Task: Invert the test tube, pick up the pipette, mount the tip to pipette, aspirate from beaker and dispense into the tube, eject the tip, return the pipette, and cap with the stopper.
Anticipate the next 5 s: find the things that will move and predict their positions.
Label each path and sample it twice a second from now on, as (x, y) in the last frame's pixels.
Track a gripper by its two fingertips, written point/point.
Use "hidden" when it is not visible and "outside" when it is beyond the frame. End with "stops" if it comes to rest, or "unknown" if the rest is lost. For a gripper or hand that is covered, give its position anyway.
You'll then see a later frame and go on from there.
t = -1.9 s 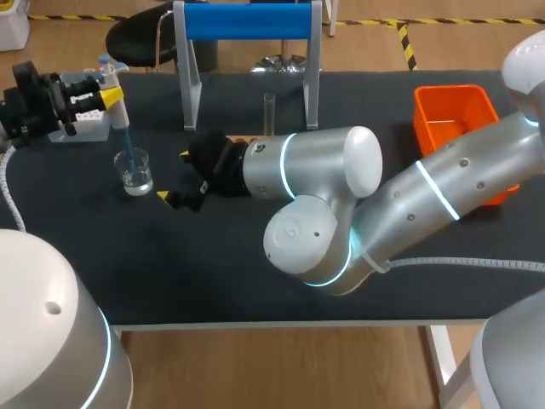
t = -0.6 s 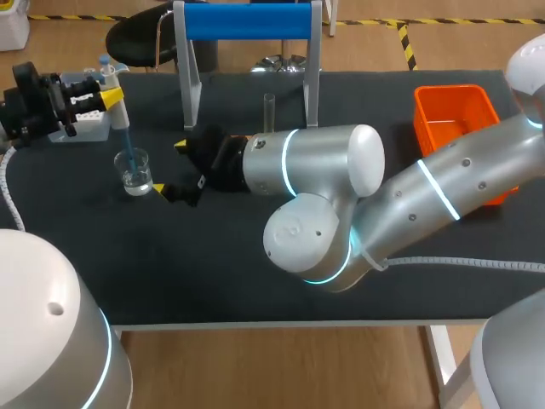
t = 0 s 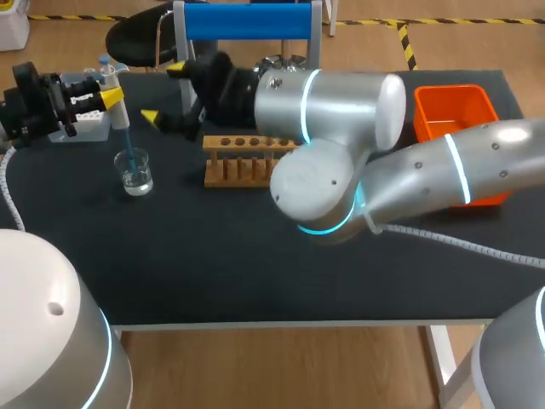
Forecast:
robot's right gripper: (143, 114)/(164, 75) (134, 67)/(143, 46) (120, 36)/(120, 36) (105, 35)/(105, 35) (96, 46)/(96, 46) (89, 52)/(89, 52) (90, 53)/(90, 53) (88, 54)/(88, 53) (90, 58)/(90, 58) (92, 67)/(92, 67) (88, 45)/(88, 45)

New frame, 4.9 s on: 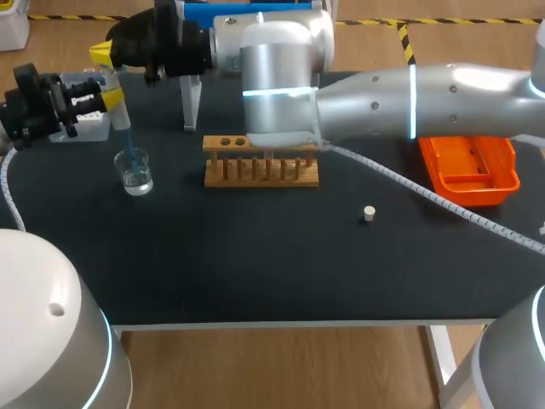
robot's right gripper: (88, 54)/(88, 54) (104, 33)/(106, 18) (162, 44)/(165, 7) (232, 82)/(228, 46) (272, 101)/(267, 68) (275, 120)/(271, 88) (272, 128)/(269, 96) (264, 135)/(262, 103) (260, 139)/(260, 107) stops

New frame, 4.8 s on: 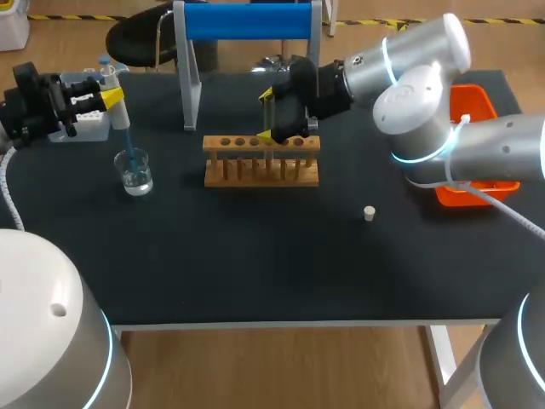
white pipette with blue tip: (117, 107) (116, 101) (115, 95) (126, 72) (161, 50) (197, 29) (224, 15) (240, 11) (257, 8) (261, 8) (265, 8)
robot's left gripper: (119, 81)/(122, 89) (119, 81)/(122, 89) (117, 68)/(120, 77) (129, 46)/(132, 55) (171, 2)/(174, 11) outside outside outside outside outside outside

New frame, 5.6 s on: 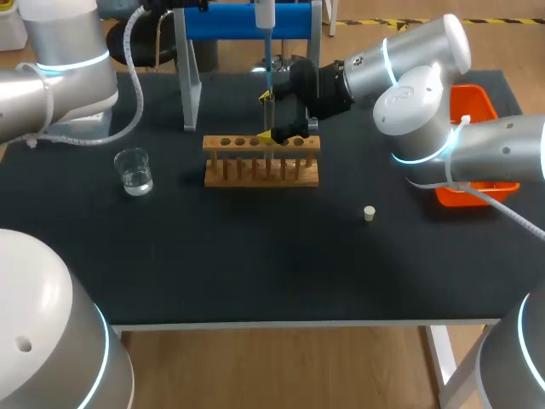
white pipette with blue tip: (266, 11) (267, 14) (267, 18) (267, 21) (263, 18) (266, 18) (269, 21) (268, 23) (268, 26) (269, 30) (271, 33)
robot's left gripper: outside outside outside outside outside outside outside outside outside outside/(281, 2) outside/(282, 6)

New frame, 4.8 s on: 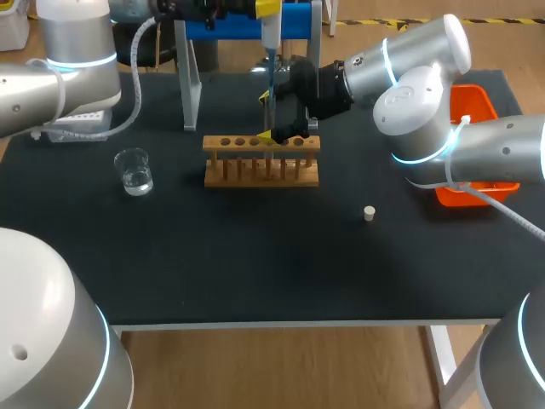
white pipette with blue tip: (271, 32) (271, 34) (272, 37) (273, 40) (273, 41) (273, 43) stops
robot's left gripper: outside/(282, 4) outside/(283, 8) (287, 2)/(285, 10) (287, 4)/(285, 13) (286, 7)/(284, 15) stops
robot's right gripper: (258, 139)/(259, 106) (258, 139)/(259, 106) (258, 139)/(259, 106) (258, 139)/(259, 106) (258, 139)/(259, 106) (258, 139)/(259, 106) (258, 139)/(259, 106) (258, 139)/(259, 106) (258, 139)/(259, 106) (267, 136)/(269, 104) (285, 134)/(287, 101)

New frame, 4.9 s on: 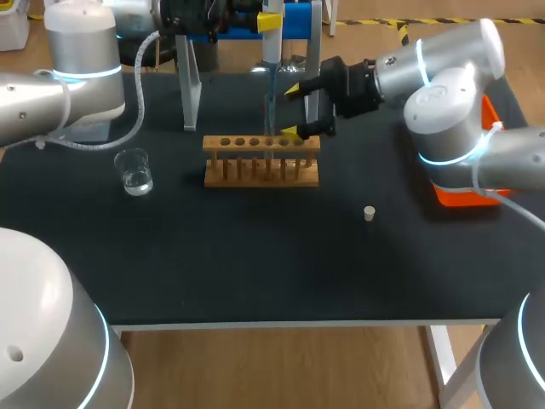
robot's right gripper: (282, 134)/(284, 101) (289, 126)/(291, 93) (313, 93)/(317, 59) (333, 39)/(342, 5) outside outside outside outside outside outside outside

